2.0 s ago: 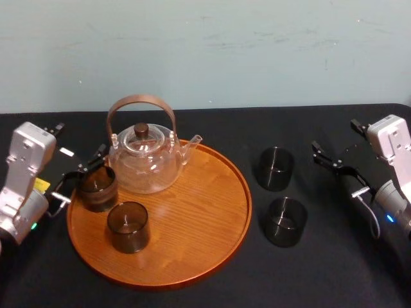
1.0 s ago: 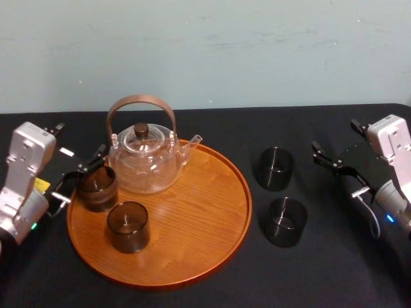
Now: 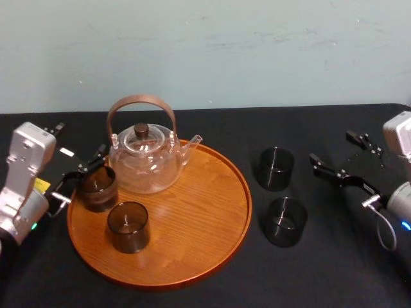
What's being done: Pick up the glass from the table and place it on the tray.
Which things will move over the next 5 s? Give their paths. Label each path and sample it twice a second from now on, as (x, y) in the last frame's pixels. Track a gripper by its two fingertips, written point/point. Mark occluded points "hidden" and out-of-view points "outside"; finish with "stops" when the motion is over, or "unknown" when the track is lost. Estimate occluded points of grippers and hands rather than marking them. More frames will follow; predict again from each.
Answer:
smoked glass cup: (285, 222) (285, 222) (285, 222) (285, 222) (285, 222) (285, 222) (285, 222) (285, 221) (285, 220) (285, 220) (282, 208)
robot's right gripper: (313, 154)/(347, 135) (316, 180)/(348, 158) (313, 214)/(341, 187) (301, 233)/(325, 202) (292, 237)/(315, 207) (286, 237)/(309, 208) (280, 233)/(302, 205) (273, 228)/(296, 200) (272, 228)/(294, 199) (273, 226)/(294, 200) (273, 218)/(293, 191)

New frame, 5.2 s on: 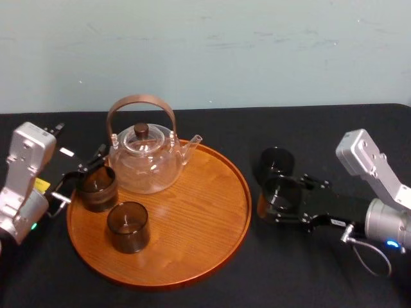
smoked glass cup: (280, 200) (249, 196) (211, 200) (196, 217) (194, 228) (194, 231) (193, 232) (192, 234) (190, 236) stops
robot's right gripper: (267, 208)/(287, 181) (235, 200)/(253, 169) (200, 212)/(215, 178) (185, 229)/(200, 195) (183, 240)/(196, 207) (183, 243)/(197, 210) (183, 245)/(198, 208) (183, 244)/(198, 208) (193, 251)/(206, 213) (223, 239)/(237, 200) (259, 211)/(280, 179)

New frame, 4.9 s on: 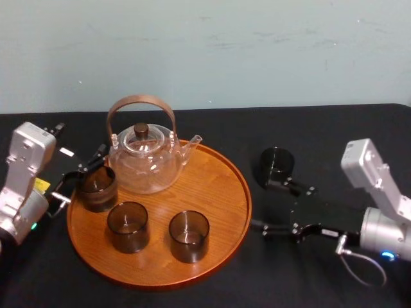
smoked glass cup: (275, 169) (275, 169) (275, 169) (275, 169) (275, 169) (275, 169) (274, 169) (274, 169) (274, 169) (277, 162) (258, 152)
robot's right gripper: (250, 220)/(269, 186) (277, 189)/(304, 165) (280, 185)/(308, 165) (276, 179)/(304, 164) (274, 175)/(302, 159) (268, 171)/(296, 155) (260, 170)/(287, 154) (260, 170)/(286, 154) (261, 169)/(285, 154) (266, 162)/(290, 146) (249, 150)/(272, 129)

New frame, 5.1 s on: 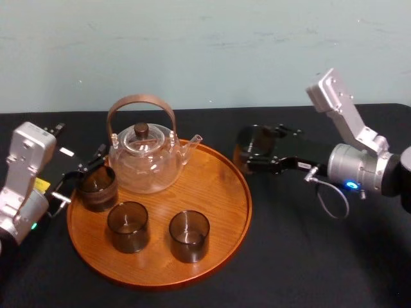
smoked glass cup: (254, 150) (228, 163) (216, 177) (214, 184) (214, 187) stops
robot's right gripper: (242, 152)/(264, 130) (213, 170)/(231, 145) (204, 185)/(221, 159) (203, 189)/(219, 165) (203, 192)/(220, 168) (203, 194)/(220, 170) (203, 195)/(222, 169) (204, 194)/(223, 168) (224, 195)/(243, 168) (251, 198)/(271, 169) (272, 165)/(298, 140)

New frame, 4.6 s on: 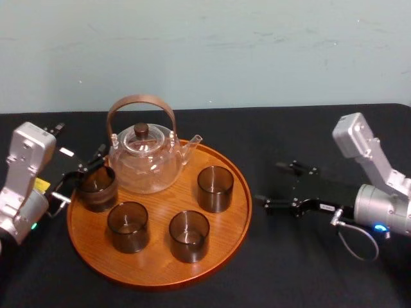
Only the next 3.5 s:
robot's right gripper: (255, 196)/(275, 167) (276, 158)/(304, 135) (290, 158)/(321, 139) (289, 163)/(320, 144) stops

